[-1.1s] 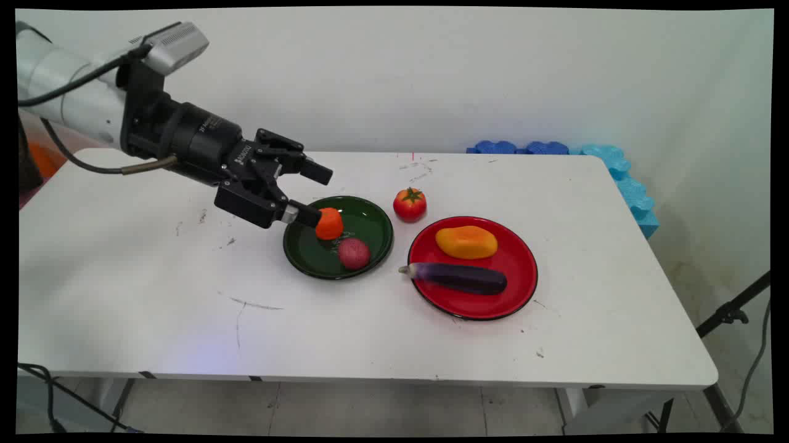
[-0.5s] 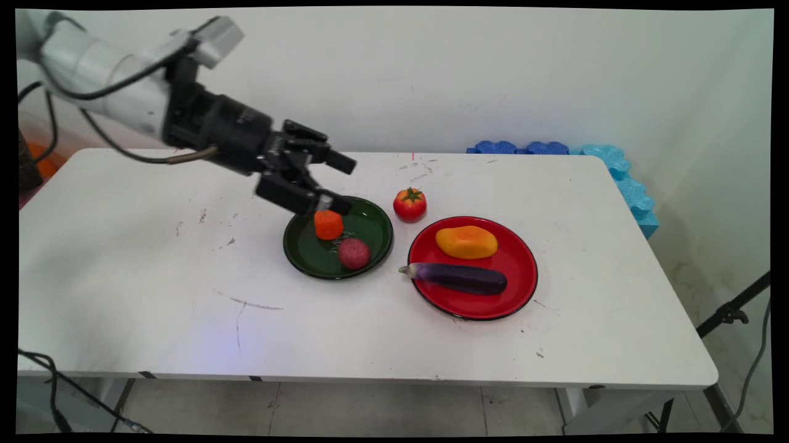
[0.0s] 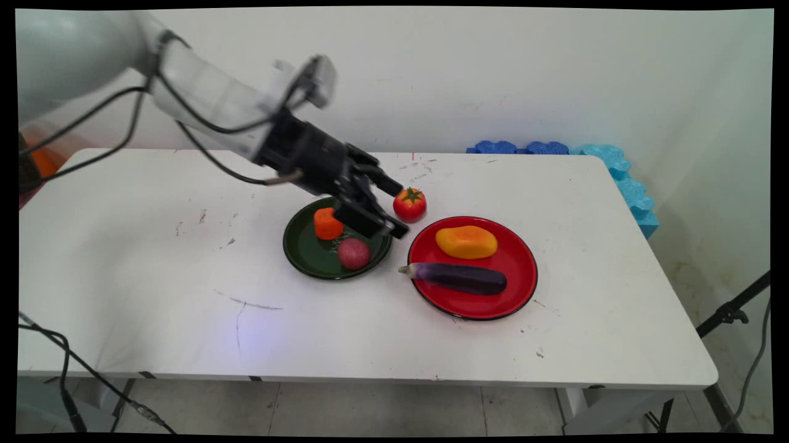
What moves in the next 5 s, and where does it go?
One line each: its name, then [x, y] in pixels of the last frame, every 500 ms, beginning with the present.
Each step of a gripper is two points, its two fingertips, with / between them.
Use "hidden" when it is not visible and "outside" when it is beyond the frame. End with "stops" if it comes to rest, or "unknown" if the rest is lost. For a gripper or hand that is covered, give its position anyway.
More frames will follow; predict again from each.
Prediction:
purple eggplant: [455, 277] [455, 277] [455, 277] [455, 277] [456, 279] [460, 270] [423, 266] [375, 263] [343, 289] [347, 321] [363, 336]
black robot gripper: [406, 231]/[401, 190] [438, 264]/[432, 223] [446, 278]/[443, 239] [454, 289]/[451, 253] [464, 289]/[461, 268] [464, 274]/[463, 257] [423, 268]/[424, 252] [372, 265]/[376, 249] [337, 290]/[344, 270] [342, 323]/[353, 307] [359, 340]/[371, 321]

